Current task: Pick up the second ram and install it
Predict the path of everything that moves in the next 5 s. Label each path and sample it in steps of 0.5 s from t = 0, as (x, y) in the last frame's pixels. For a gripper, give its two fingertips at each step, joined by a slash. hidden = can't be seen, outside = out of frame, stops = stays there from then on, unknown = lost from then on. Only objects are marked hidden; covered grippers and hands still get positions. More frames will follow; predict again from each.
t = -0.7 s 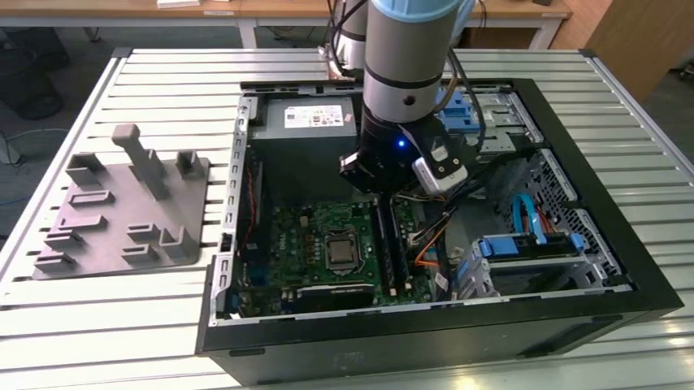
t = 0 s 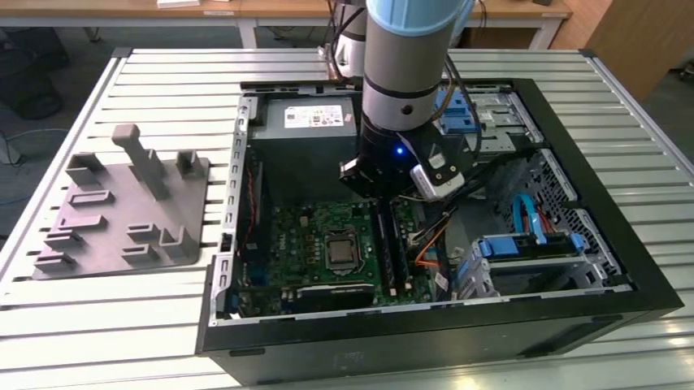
gripper: (384, 213)/(384, 213) (384, 215)/(384, 215) (384, 212)/(384, 212) (386, 223)/(386, 223) (388, 236)/(388, 236) (390, 249)/(390, 249) (392, 261)/(392, 261) (393, 268)/(393, 268) (393, 270)/(393, 270) (395, 265)/(395, 265) (394, 256)/(393, 256)

